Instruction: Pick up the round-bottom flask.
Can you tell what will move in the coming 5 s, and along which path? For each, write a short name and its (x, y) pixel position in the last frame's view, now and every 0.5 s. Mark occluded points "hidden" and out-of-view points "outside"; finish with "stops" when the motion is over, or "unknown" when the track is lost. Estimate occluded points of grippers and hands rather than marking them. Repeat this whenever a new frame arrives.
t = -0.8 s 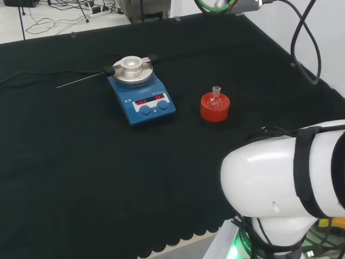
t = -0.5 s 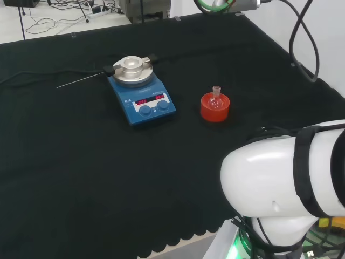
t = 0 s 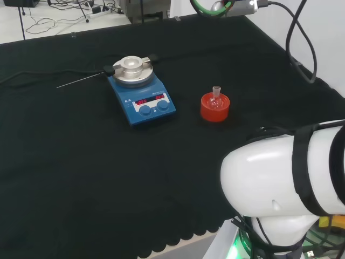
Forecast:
robot's hand: outside outside (193, 4) (200, 28) (207, 55) (213, 68) (215, 79) (218, 88) (217, 89) (217, 92) (215, 92)

